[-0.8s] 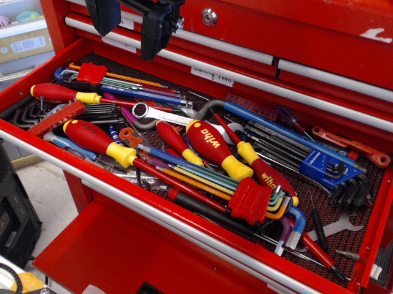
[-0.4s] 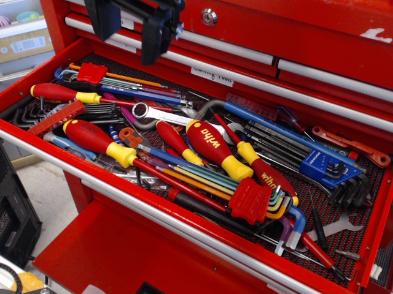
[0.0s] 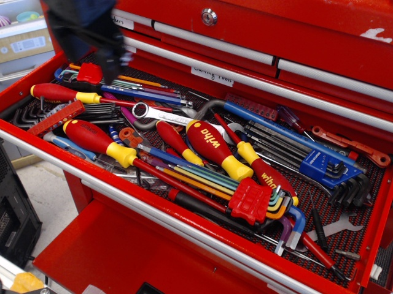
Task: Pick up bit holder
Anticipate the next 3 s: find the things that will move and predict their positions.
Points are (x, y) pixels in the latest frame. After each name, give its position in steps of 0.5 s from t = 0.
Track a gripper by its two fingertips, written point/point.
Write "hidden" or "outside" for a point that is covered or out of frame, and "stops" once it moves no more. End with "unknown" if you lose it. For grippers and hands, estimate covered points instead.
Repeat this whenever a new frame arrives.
red bit holder: (56, 118) (56, 118) (56, 118) (56, 118) (56, 118) (53, 114) (70, 85)
black robot gripper: (74, 63)/(108, 85) (61, 84)/(89, 105) (49, 105)/(70, 126) (42, 116)/(61, 137) (39, 121)/(58, 140) (45, 122)/(56, 134) (58, 91)/(67, 102)

